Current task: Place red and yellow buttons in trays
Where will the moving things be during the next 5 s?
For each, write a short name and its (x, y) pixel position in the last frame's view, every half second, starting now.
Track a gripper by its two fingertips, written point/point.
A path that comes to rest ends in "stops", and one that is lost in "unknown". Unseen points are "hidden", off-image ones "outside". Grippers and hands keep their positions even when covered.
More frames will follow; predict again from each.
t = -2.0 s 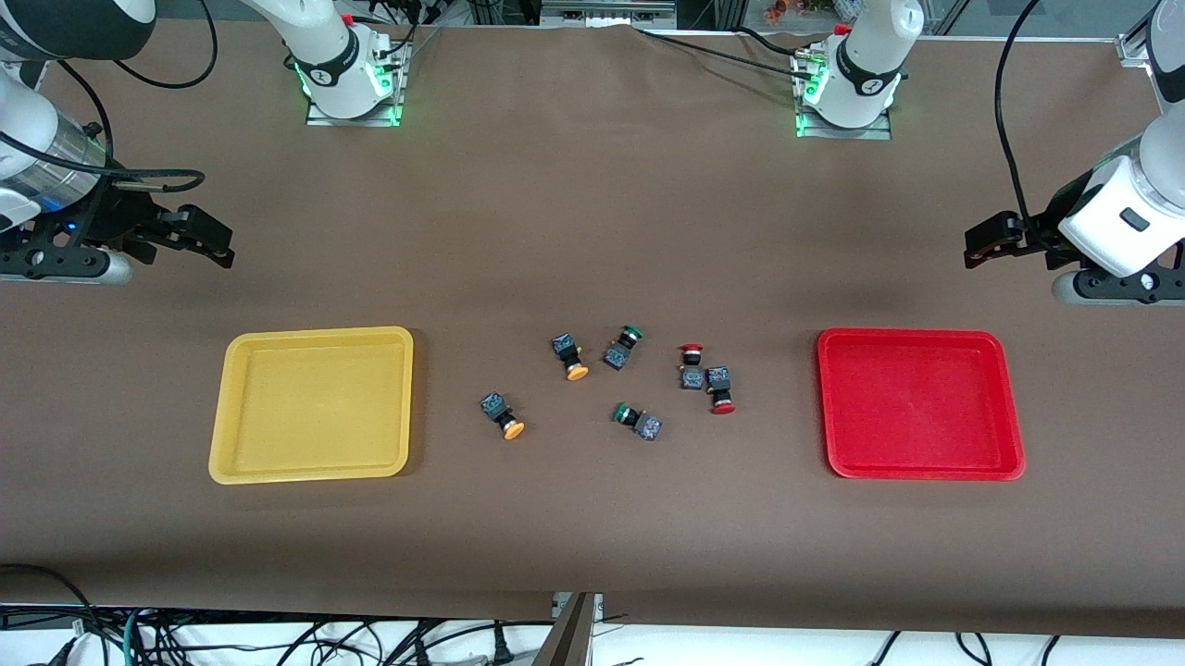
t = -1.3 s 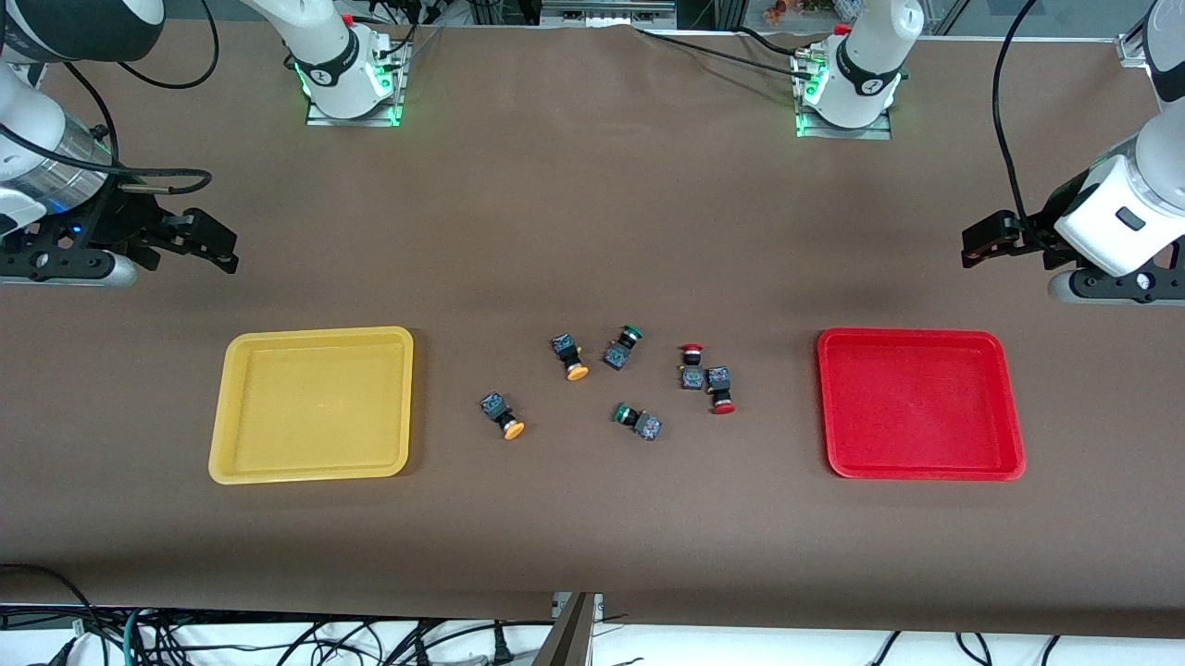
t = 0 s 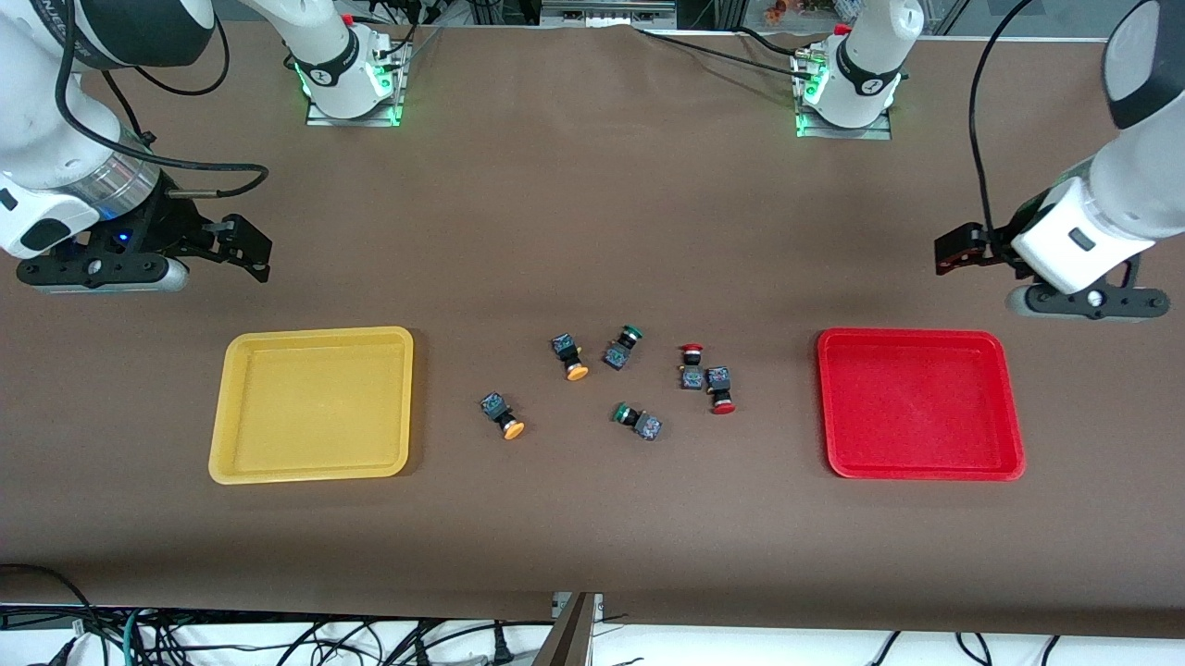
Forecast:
yellow push button: (502, 414) (502, 414) (502, 414) (502, 414) (502, 414) (502, 415) (505, 417) (507, 416) (480, 425) (389, 435) (328, 418)
robot's left gripper: (937, 268)/(1010, 272) (846, 312)/(912, 315) (773, 350)/(833, 348) (704, 377)/(758, 374) (705, 399)/(756, 397) (711, 401)/(761, 398) (710, 391)/(759, 389) (709, 391)/(757, 389) (710, 387)/(760, 386) (708, 374)/(755, 373) (716, 372)/(737, 371)
robot's right gripper: (188, 279)/(262, 277) (192, 281)/(266, 278) (268, 312)/(336, 305) (378, 376)/(433, 365) (464, 406)/(512, 389) (486, 419)/(531, 397) (482, 426)/(525, 401) (487, 426)/(516, 409) (471, 429)/(491, 419) (378, 441)/(401, 428) (312, 426)/(338, 410)

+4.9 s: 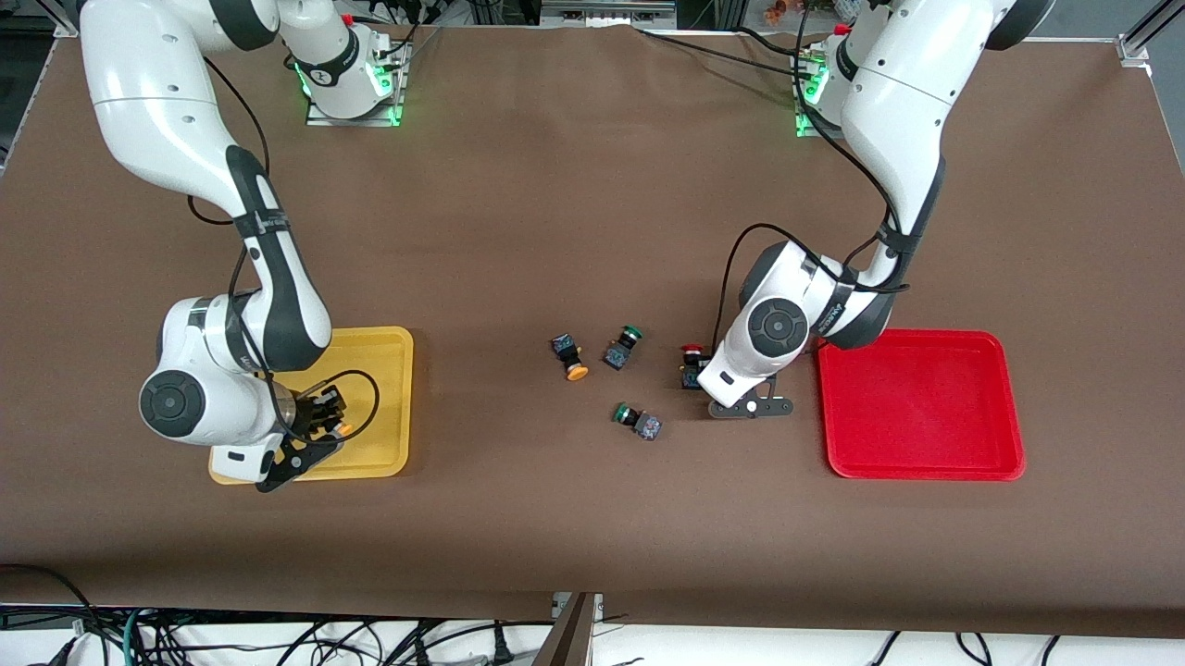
yellow push button: (570, 357) (570, 357) (570, 357) hidden hidden (570, 359) (452, 380) (369, 390) stops
red push button: hidden hidden (898, 394) (967, 382) (956, 383) hidden hidden (955, 383) (955, 383) (955, 383) hidden
red push button: (691, 366) (691, 366) (691, 366) (691, 366) (691, 366) (691, 366) (691, 366) (691, 366) hidden hidden (860, 401)
robot's left gripper: (715, 372)/(739, 372) (736, 382)/(758, 381) (883, 384)/(906, 388) (958, 368)/(979, 371) (949, 372)/(970, 376) (896, 383)/(946, 392) (734, 379)/(784, 383) (678, 376)/(726, 378) (672, 378)/(702, 380) (730, 407)/(751, 406) (869, 421)/(891, 422)
robot's right gripper: (314, 427)/(337, 413) (347, 425)/(394, 401) (501, 373)/(550, 358) (552, 364)/(598, 348) (539, 360)/(584, 347) (549, 353)/(576, 347) (474, 367)/(496, 361) (360, 382)/(382, 375) (330, 395)/(373, 384) (244, 351)/(308, 337) (131, 280)/(204, 266)

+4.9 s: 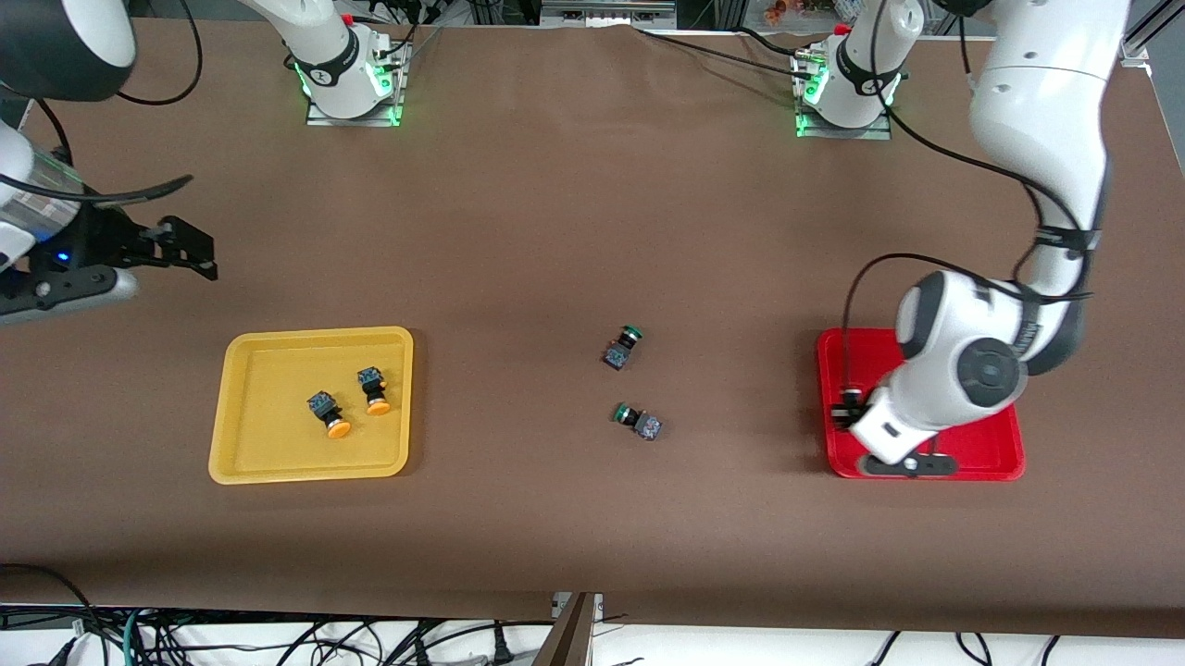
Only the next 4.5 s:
red push button: (850, 405) (885, 392) (876, 392) stops
robot's left gripper: (838, 424)/(861, 424) (874, 406)/(895, 407) (866, 402)/(888, 404) (882, 407)/(936, 412) (972, 293)/(1039, 293) (976, 257)/(1044, 254) (987, 273)/(1056, 269) (992, 278)/(1062, 272) (995, 278)/(1066, 272) (999, 278)/(1072, 273)
robot's right gripper: (139, 291)/(213, 276) (144, 269)/(215, 257) (151, 275)/(221, 257) (159, 278)/(227, 257) (158, 276)/(228, 258) (145, 276)/(218, 260) (139, 279)/(213, 263) stops

